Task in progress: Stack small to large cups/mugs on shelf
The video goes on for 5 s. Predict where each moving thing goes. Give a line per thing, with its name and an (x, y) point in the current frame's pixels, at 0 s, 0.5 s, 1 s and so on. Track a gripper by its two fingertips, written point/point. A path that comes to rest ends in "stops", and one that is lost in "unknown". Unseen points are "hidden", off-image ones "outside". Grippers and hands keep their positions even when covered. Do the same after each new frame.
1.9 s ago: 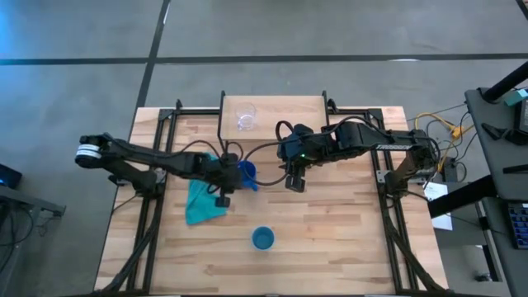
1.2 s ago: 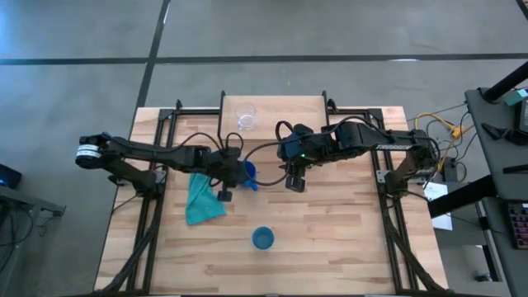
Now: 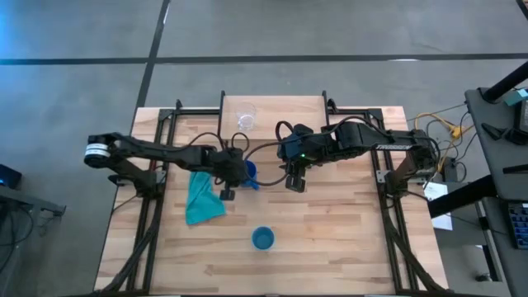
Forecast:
dark blue mug: (246, 173) (246, 173) (257, 163) (261, 156) (264, 148) (266, 146) (266, 143) (266, 142) (267, 140) (268, 136) (270, 130)
robot's left gripper: (246, 180)/(246, 183) (246, 181)/(246, 181) (257, 172)/(257, 172) (260, 163)/(260, 163) (264, 157)/(264, 157) (265, 156)/(265, 156) (267, 152)/(267, 152) (267, 152)/(267, 152) (268, 151)/(268, 151) (267, 146)/(267, 147) (269, 135)/(270, 143)
robot's right gripper: (280, 166)/(281, 159) (280, 166)/(281, 159) (282, 172)/(285, 166) (287, 177)/(289, 170) (273, 165)/(276, 159) (277, 158)/(279, 154) (276, 161)/(280, 156) (278, 157)/(281, 152) (280, 154)/(281, 152) (279, 151)/(280, 150) (281, 146)/(282, 145)

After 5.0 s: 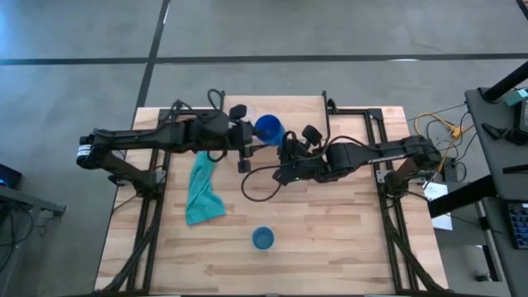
dark blue mug: (270, 130) (276, 109) (292, 115) (296, 119) (282, 119) (269, 120) (266, 121) (266, 115) stops
robot's left gripper: (269, 135)/(270, 143) (247, 114)/(249, 122) (239, 110)/(241, 118) (241, 112)/(243, 120) (238, 106)/(242, 114) (239, 107)/(242, 116) (239, 111)/(242, 119) stops
robot's right gripper: (281, 146)/(282, 145) (280, 128)/(282, 127) (278, 130)/(280, 129) (276, 121)/(276, 121) (263, 125)/(263, 125) (254, 132)/(254, 132) (253, 139)/(253, 139) (255, 131)/(255, 130) (257, 129)/(257, 129) stops

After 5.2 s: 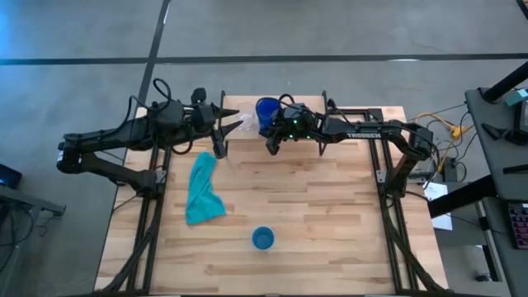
robot's left gripper: (239, 112)/(242, 120) (239, 112)/(242, 120) (241, 120)/(243, 128) (243, 151)/(244, 159) (246, 166)/(247, 173) (241, 165)/(240, 172) (227, 158)/(226, 166) (216, 152)/(215, 161) (219, 153)/(218, 161) stops
robot's right gripper: (259, 132)/(260, 130) (267, 134)/(269, 131) (292, 143)/(293, 140) (297, 170)/(297, 168) (280, 207)/(281, 205) (259, 224)/(261, 220) (258, 230)/(261, 227) (267, 231)/(271, 227) (269, 231)/(273, 227) (271, 231)/(275, 227) (268, 235)/(272, 231)

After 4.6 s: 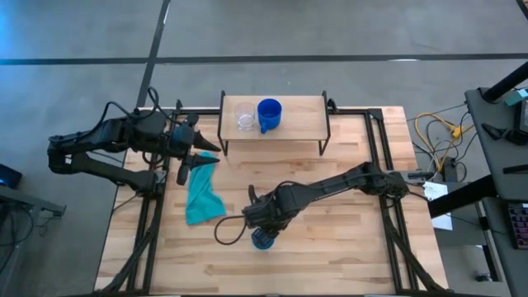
light blue cup: (262, 238) (269, 233) (276, 229) (283, 224) (289, 166) (295, 135) (302, 121) (311, 113) (309, 113) stops
robot's left gripper: (221, 151)/(220, 160) (221, 151)/(220, 159) (221, 151)/(220, 159) (221, 151)/(220, 160) (229, 151)/(228, 160) (250, 129)/(252, 137) (280, 108)/(285, 114) (290, 98)/(294, 102) (290, 94)/(294, 99) (293, 99)/(296, 104) (292, 104)/(294, 109)
robot's right gripper: (271, 231)/(275, 227) (269, 234)/(272, 230) (273, 232)/(275, 231) (288, 215)/(288, 215) (294, 158)/(295, 158) (310, 118)/(310, 118) (314, 110)/(314, 110) (319, 104)/(319, 104) (319, 106)/(319, 106) (314, 106)/(314, 106) (313, 107)/(313, 107)

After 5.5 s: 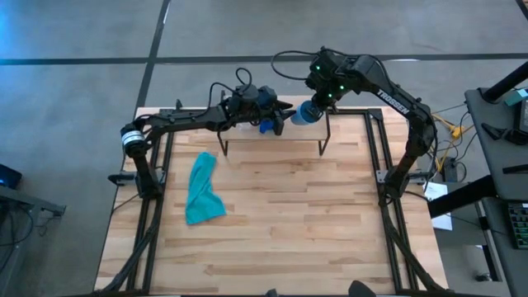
robot's left gripper: (293, 107)/(295, 112) (293, 108)/(296, 112) (294, 110)/(296, 115) (295, 114)/(297, 119) (297, 107)/(299, 113) (299, 89)/(301, 95) (298, 88)/(301, 94) (298, 87)/(300, 93) (297, 86)/(299, 93) (294, 86)/(296, 91) (281, 94)/(284, 100)
robot's right gripper: (312, 106)/(312, 106) (311, 105)/(311, 105) (310, 105)/(310, 105) (313, 107)/(313, 107) (316, 109)/(316, 109) (318, 111)/(318, 111) (318, 108)/(318, 108) (317, 109)/(318, 107) (313, 105)/(314, 103) (314, 96)/(315, 94) (306, 99)/(308, 97)

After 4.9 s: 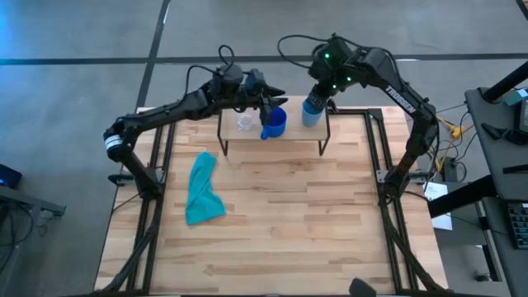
robot's left gripper: (285, 93)/(287, 98) (270, 112)/(272, 118) (266, 125)/(268, 130) (260, 131)/(260, 131) (264, 126)/(264, 126) (263, 123)/(263, 123) (261, 119)/(261, 119) (261, 116)/(261, 116) stops
robot's right gripper: (309, 95)/(311, 93) (296, 118)/(297, 116) (284, 134)/(284, 132) (283, 138)/(283, 138) (279, 140)/(279, 140) (279, 138)/(279, 138) (280, 132)/(280, 132) (281, 129)/(281, 129) (281, 128)/(281, 128) (280, 126)/(280, 126) (282, 122)/(282, 122)

